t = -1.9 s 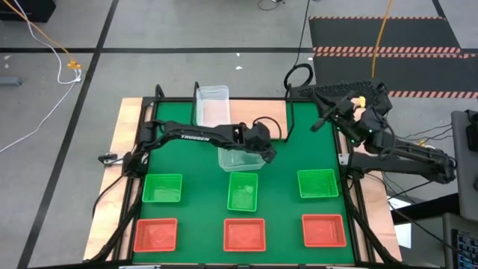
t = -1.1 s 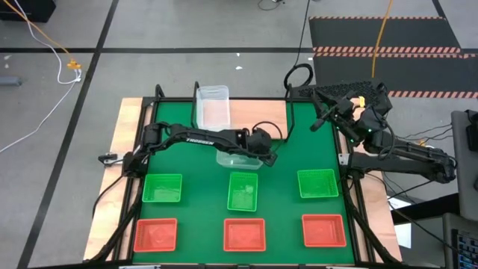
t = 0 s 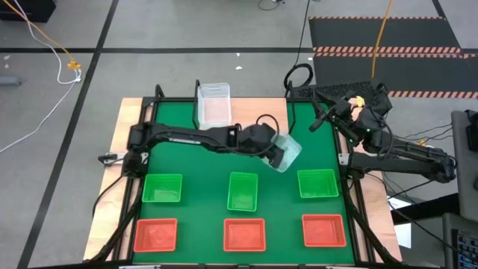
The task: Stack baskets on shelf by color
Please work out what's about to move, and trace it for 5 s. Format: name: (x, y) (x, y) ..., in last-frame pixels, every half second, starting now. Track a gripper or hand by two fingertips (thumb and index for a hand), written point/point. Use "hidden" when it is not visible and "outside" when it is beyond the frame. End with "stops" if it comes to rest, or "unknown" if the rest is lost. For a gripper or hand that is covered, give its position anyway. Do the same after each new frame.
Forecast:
clear plastic basket: (279, 150) (256, 123) (225, 83) (218, 87) (213, 95) (212, 98) stops
robot's left gripper: (284, 150)/(284, 150) (255, 136)/(255, 137) (228, 102)/(228, 102) (219, 107)/(219, 107) (215, 115)/(215, 116) (215, 118)/(215, 119) (218, 114)/(218, 117) (217, 117)/(218, 126) (219, 117)/(219, 121) (219, 117)/(220, 120) (220, 79)/(223, 85)

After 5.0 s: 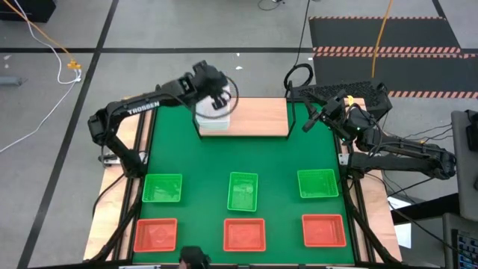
clear plastic basket: (213, 99) (213, 99) (213, 99) (213, 99) (213, 99) (216, 98) (223, 96) (220, 93) (217, 90) (217, 96) (215, 103)
clear plastic basket: (213, 107) (213, 107) (213, 107) (213, 107) (213, 107) (217, 106) (224, 106) (222, 109) (219, 111) stops
operator's hand: outside (178, 256)/(174, 241) (172, 251)/(167, 237) (172, 251)/(167, 237) (174, 251)/(170, 237) (174, 251)/(171, 240) (178, 256)/(175, 245) (170, 252)/(167, 241) (162, 248)/(160, 238) (165, 244)/(165, 233) (166, 246)/(165, 236)
robot's left gripper: (219, 76)/(222, 83) (213, 70)/(215, 76) (208, 70)/(210, 76) (207, 70)/(210, 76) (209, 73)/(211, 79) (210, 75)/(210, 75) (214, 75)/(214, 75) (214, 66)/(214, 66) (204, 70)/(204, 70) (208, 75)/(208, 75) (206, 82)/(206, 82)

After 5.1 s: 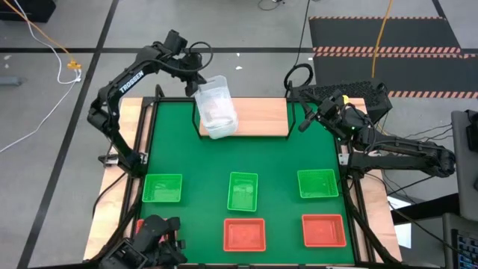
clear plastic basket: (218, 114) (218, 116) (218, 115) (218, 115) (218, 115) (218, 115) (217, 112) (215, 107) stops
robot's left gripper: (206, 83)/(206, 83) (206, 85)/(206, 85) (208, 89)/(208, 89) (207, 73)/(210, 80) (242, 125)/(243, 130) (227, 139)/(228, 141) (213, 131)/(214, 133) (207, 127)/(208, 129) (194, 150)/(195, 152) (184, 174)/(189, 177) (175, 182)/(184, 186)

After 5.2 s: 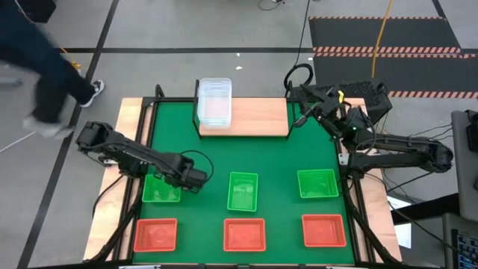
green plastic basket: (161, 188) (181, 170) (201, 151) (220, 132) (237, 114) (250, 101) (247, 106) (247, 108) stops
robot's left gripper: (178, 183)/(183, 186) (184, 180)/(185, 181) (207, 163)/(208, 163) (233, 127)/(233, 128) (255, 107)/(255, 108) (253, 112)/(253, 113) (253, 120)/(253, 121) (252, 123)/(252, 125) (249, 123)/(249, 125) (243, 117)/(243, 125) (243, 121)/(243, 126)
robot's right gripper: (297, 89)/(302, 84) (294, 92)/(298, 87) (300, 98)/(304, 93) stops

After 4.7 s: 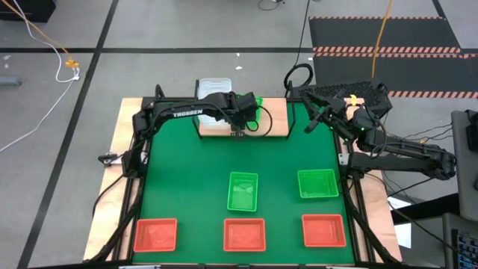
green plastic basket: (243, 191) (243, 191) (243, 191) (243, 191) (243, 191) (243, 191) (243, 191) (243, 191) (243, 191) (243, 191) (240, 173)
robot's left gripper: (242, 119)/(242, 125) (243, 121)/(243, 126) (242, 124)/(242, 127) (242, 126)/(243, 128) (242, 127)/(242, 128) (242, 127)/(242, 128) (242, 123)/(242, 126) (241, 129)/(241, 137) (250, 169)/(249, 176) (238, 171)/(238, 178) (236, 150)/(237, 157)

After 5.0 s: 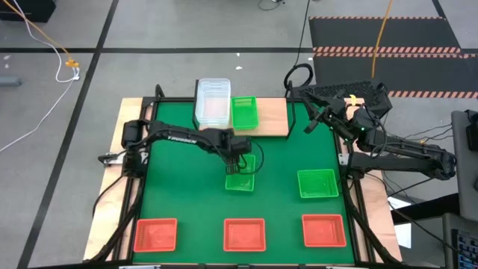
green plastic basket: (240, 173) (240, 170) (240, 170) (240, 170) (241, 167) (246, 145) (249, 109) (247, 94) (245, 103) (245, 108) (244, 111)
robot's left gripper: (236, 150)/(237, 157) (239, 167)/(238, 174) (240, 181)/(238, 188) (238, 185)/(237, 192) (236, 183)/(236, 184) (245, 169)/(245, 169) (247, 119)/(247, 119) (246, 106)/(246, 107) (241, 117)/(241, 118) stops

